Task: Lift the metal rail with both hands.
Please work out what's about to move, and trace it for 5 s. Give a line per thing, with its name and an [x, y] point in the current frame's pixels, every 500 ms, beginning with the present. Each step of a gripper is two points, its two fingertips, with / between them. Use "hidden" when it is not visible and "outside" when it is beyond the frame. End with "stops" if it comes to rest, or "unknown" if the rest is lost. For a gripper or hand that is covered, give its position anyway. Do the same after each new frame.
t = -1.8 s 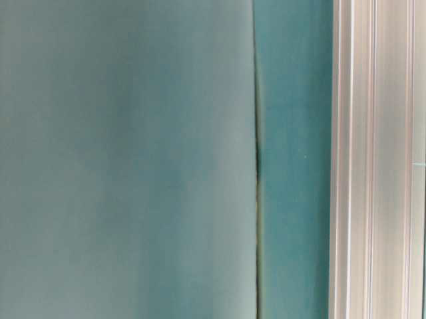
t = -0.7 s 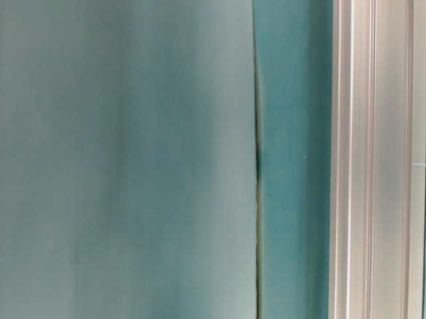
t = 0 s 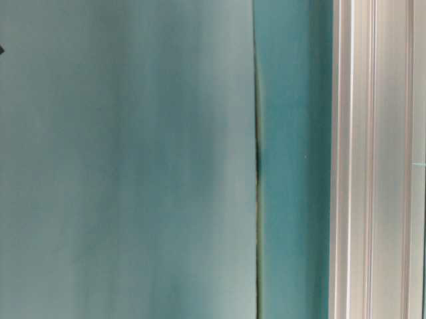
silver aluminium rail: [378, 162] [378, 162] [378, 162] [378, 162] [378, 162] [378, 162] [378, 162] [378, 162] [332, 160] [199, 157] [50, 151]
left gripper: outside outside [285, 314]/[306, 318] [327, 315]/[353, 318] [352, 314]/[378, 318] [357, 315]/[382, 318] [363, 316]/[387, 318] [366, 316]/[389, 318] [322, 316]/[342, 318] [184, 318]/[201, 318] outside
right gripper: outside outside outside [346, 1]/[367, 0] [360, 0]/[383, 0] [363, 0]/[385, 0] [365, 0]/[387, 0] [366, 0]/[387, 0] outside outside outside

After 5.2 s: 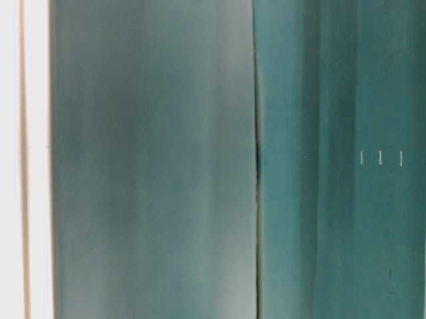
silver aluminium rail: [3, 149] hidden hidden [32, 148] [178, 150] [240, 154] [289, 160] [330, 165] [357, 163] [371, 162] [377, 162]
left gripper: outside outside outside [27, 315]/[42, 318] [184, 308]/[202, 318] [245, 308]/[263, 318] [294, 311]/[313, 318] [336, 314]/[355, 318] [360, 312]/[380, 318] [369, 311]/[390, 318] [374, 311]/[395, 318]
right gripper: outside outside outside outside outside outside outside [318, 0]/[338, 0] [346, 0]/[366, 0] [361, 0]/[382, 0] [367, 0]/[389, 0]

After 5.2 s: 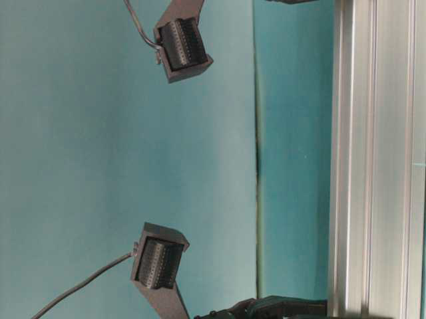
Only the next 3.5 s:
left gripper: [374, 311]/[396, 318] [374, 311]/[396, 318] [367, 310]/[399, 318] [360, 310]/[401, 318] [348, 309]/[394, 318] [311, 304]/[350, 318] [276, 298]/[303, 318] outside
right gripper: [367, 0]/[389, 0] [367, 0]/[389, 0] outside outside outside [327, 9]/[352, 4] [281, 22]/[303, 10] outside

